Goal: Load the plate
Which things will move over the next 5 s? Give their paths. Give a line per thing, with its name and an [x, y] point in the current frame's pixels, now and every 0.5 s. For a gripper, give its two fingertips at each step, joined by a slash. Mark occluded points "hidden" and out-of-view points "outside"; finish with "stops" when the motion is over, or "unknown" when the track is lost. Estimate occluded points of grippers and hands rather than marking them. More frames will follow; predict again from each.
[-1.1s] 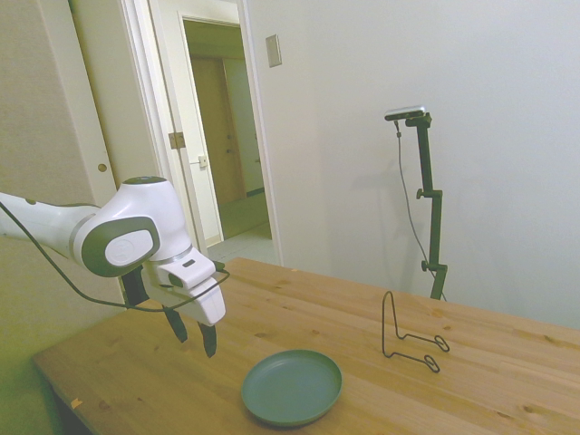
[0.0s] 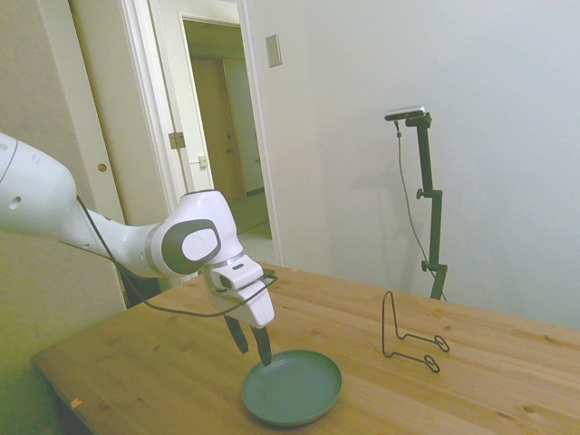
green plate: [292, 388] [292, 388] [292, 388] [292, 388] [295, 390] [299, 393] [299, 393] [294, 383] [291, 344] [297, 307] [314, 293]
gripper: [265, 359]/[245, 347] [266, 368]/[245, 358] [268, 373]/[249, 364] [277, 372]/[258, 365] [277, 373]/[264, 369] [274, 374]/[270, 373] [274, 371]/[274, 371] [265, 350]/[265, 350] [255, 308]/[255, 308] [258, 274]/[258, 274] [276, 261]/[276, 261]

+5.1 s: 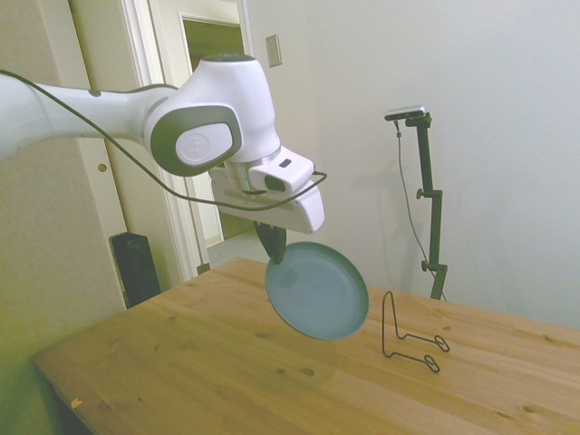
green plate: [317, 291] [350, 275] [378, 269] [403, 266] [410, 269] [401, 276] [397, 288] [395, 309] [393, 313] [393, 314] [397, 316]
gripper: [280, 256]/[280, 256] [311, 242]/[311, 242] [329, 228]/[329, 228] [370, 232]/[370, 232] [377, 234]/[377, 234] [371, 245]/[371, 245] [374, 253]/[374, 253] [373, 274]/[373, 274] [371, 277]/[371, 277] [372, 277]/[372, 277] [376, 279]/[376, 279]

